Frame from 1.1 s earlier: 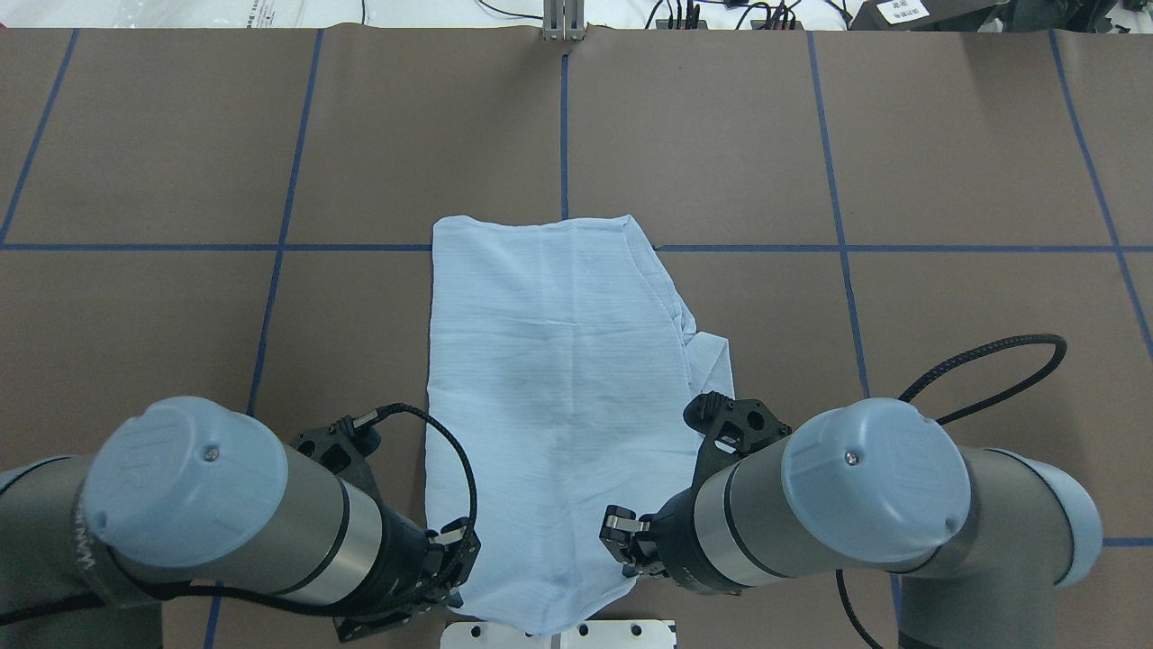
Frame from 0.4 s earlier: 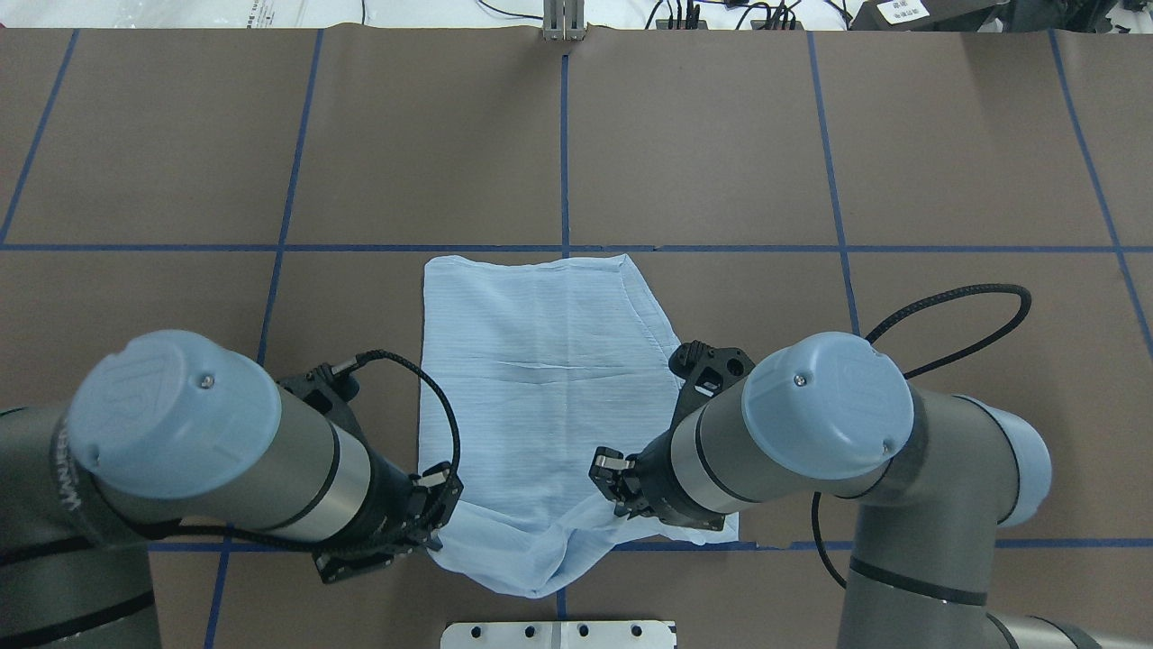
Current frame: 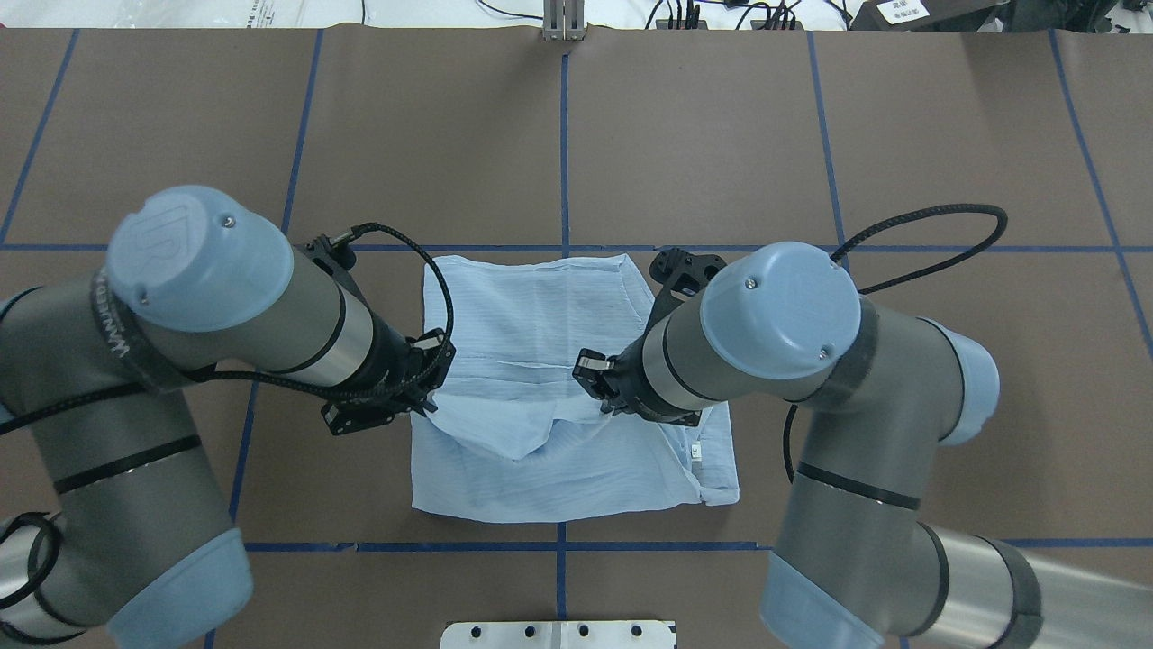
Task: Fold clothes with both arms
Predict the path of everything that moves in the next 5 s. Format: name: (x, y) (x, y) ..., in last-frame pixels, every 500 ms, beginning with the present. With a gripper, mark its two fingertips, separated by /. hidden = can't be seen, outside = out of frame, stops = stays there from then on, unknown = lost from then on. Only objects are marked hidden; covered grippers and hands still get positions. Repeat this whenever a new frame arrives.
light blue shirt: (564, 395) (559, 379) (557, 368) (557, 363) stops
robot's left gripper: (427, 405)/(428, 404) (414, 306)/(415, 306) (428, 271)/(429, 271) (430, 265)/(431, 264) (433, 263)/(433, 262) (388, 247)/(424, 222) (327, 243)/(390, 212) (197, 202)/(269, 188) (7, 179)/(87, 186) outside outside
robot's right gripper: (608, 405)/(609, 405) (589, 328)/(589, 328) (603, 287)/(604, 287) (607, 275)/(607, 275) (591, 266)/(592, 266) (606, 226)/(636, 236) (650, 203)/(713, 217) (825, 177)/(894, 164) (987, 157)/(1057, 138) (1042, 170)/(1112, 155) (1084, 189)/outside

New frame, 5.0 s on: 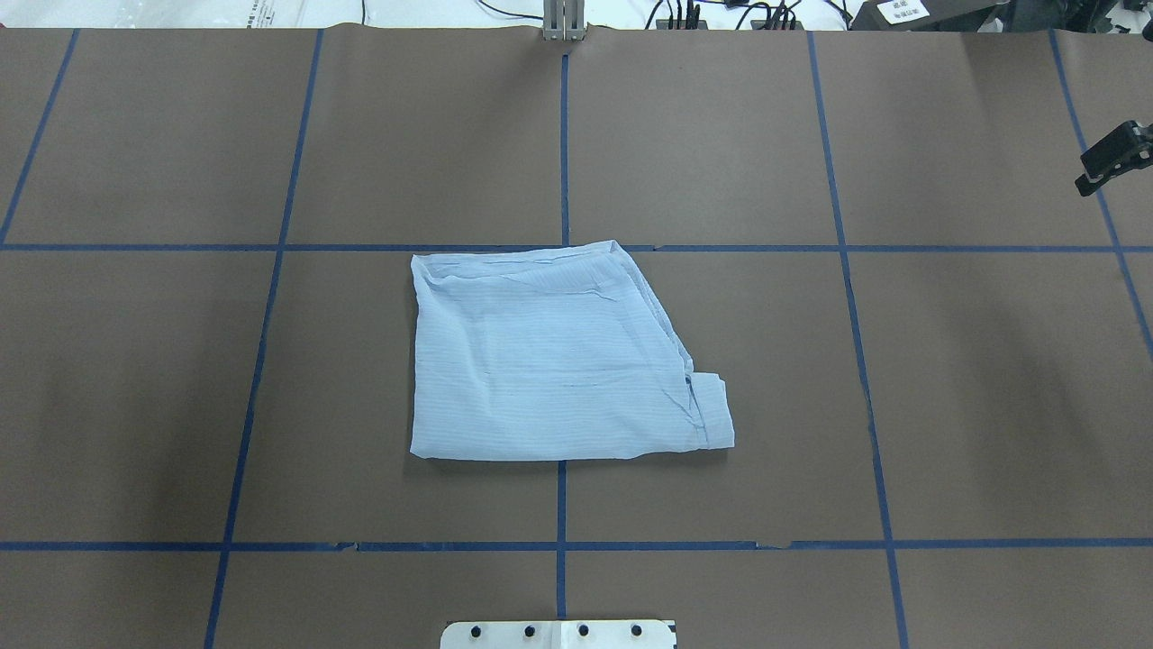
robot's right gripper: (1084, 189)/outside outside outside outside outside outside outside stops

